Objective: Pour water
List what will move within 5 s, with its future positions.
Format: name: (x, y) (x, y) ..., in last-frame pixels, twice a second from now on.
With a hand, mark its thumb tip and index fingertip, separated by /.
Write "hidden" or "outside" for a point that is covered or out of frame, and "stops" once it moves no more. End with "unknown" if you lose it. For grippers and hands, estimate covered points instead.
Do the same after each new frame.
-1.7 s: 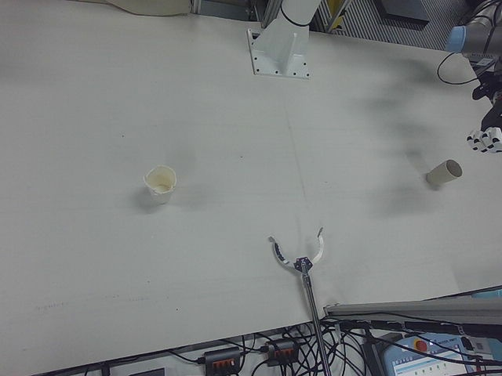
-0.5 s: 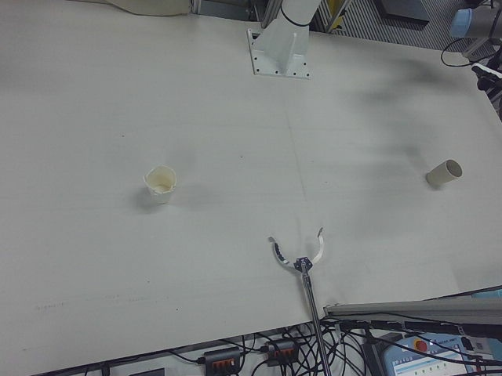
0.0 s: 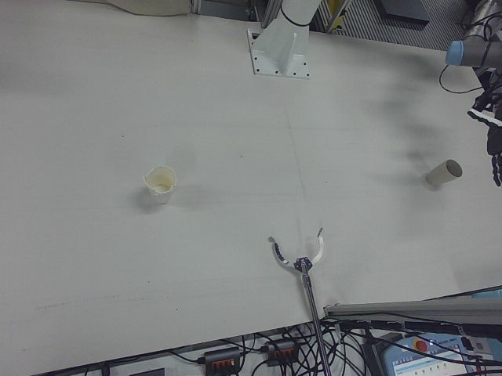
right robot hand: (469, 111)/(497, 180) (466, 125)/(497, 188) (462, 139)/(497, 195) (458, 146)/(493, 198) (453, 145)/(485, 197) (447, 144)/(477, 196) (446, 146)/(474, 197) (446, 148)/(473, 199) (446, 150)/(472, 201) (441, 152)/(466, 202) (436, 153)/(460, 203)

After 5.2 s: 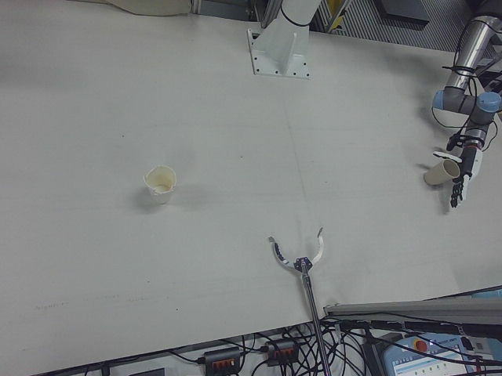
beige cylindrical cup: (442, 172) (443, 173) (448, 175) (452, 174) (455, 172) (459, 168) (463, 162) (465, 160) (467, 157) stops
right robot hand: (434, 154)/(457, 203) (435, 164)/(449, 194) (438, 163)/(446, 184) (440, 163)/(446, 177) (443, 162)/(450, 175) (447, 160)/(453, 172) (452, 155)/(456, 169) (454, 153)/(457, 167) (456, 150)/(458, 165) stops

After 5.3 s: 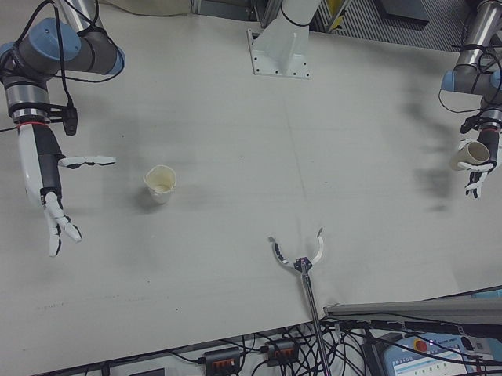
beige cylindrical cup: (469, 156) (470, 155) (471, 155) (472, 154) (473, 153) (475, 151) (477, 149) (479, 146) (479, 145) stops
reacher grabber tool: (307, 284) (311, 288) (315, 293) (318, 296) (316, 294) stops
left robot hand: (115, 161)/(79, 240) (132, 159)/(99, 235) (149, 158)/(120, 230) (163, 157)/(136, 225) (162, 156)/(135, 224) (161, 154)/(135, 223) (163, 154)/(138, 221) (169, 157)/(146, 217) (176, 160)/(154, 215) stops
right robot hand: (458, 149)/(459, 164) (459, 148)/(459, 164) (460, 147)/(460, 163) (461, 146)/(461, 163) (463, 145)/(463, 161) (465, 143)/(465, 160) (467, 141)/(467, 158) (470, 139)/(470, 155) (471, 137)/(471, 153) stops

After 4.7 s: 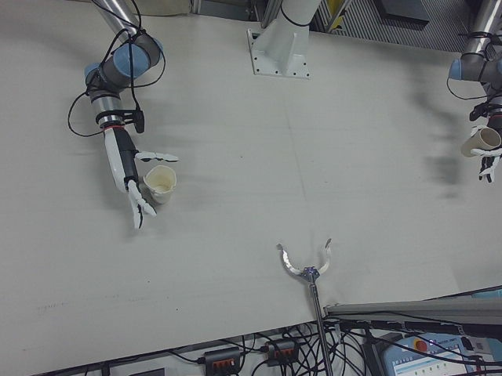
beige cylindrical cup: (481, 143) (481, 143) (481, 143) (481, 143) (481, 143) (480, 143) (480, 143) (481, 141) (447, 138) (405, 133) (382, 131)
white paper cup: (161, 184) (161, 184) (161, 184) (161, 184) (161, 184) (164, 185) (165, 183) (162, 179) (158, 172) (153, 166) (151, 162)
left robot hand: (177, 159)/(155, 215) (178, 159)/(157, 214) (180, 159)/(158, 214) (180, 162)/(159, 215) (180, 165)/(160, 217) (183, 162)/(170, 206) (186, 158)/(176, 192) (189, 156)/(174, 177) (187, 149)/(170, 168) (184, 141)/(165, 160) (182, 137)/(163, 156)
right robot hand: (472, 135)/(472, 151) (472, 135)/(472, 151) (472, 135)/(472, 151) (472, 135)/(472, 152) (472, 135)/(472, 152) (472, 135)/(472, 152) (472, 135)/(472, 152) (472, 134)/(472, 151) (438, 129)/(436, 144) (395, 122)/(389, 136) (373, 119)/(365, 132)

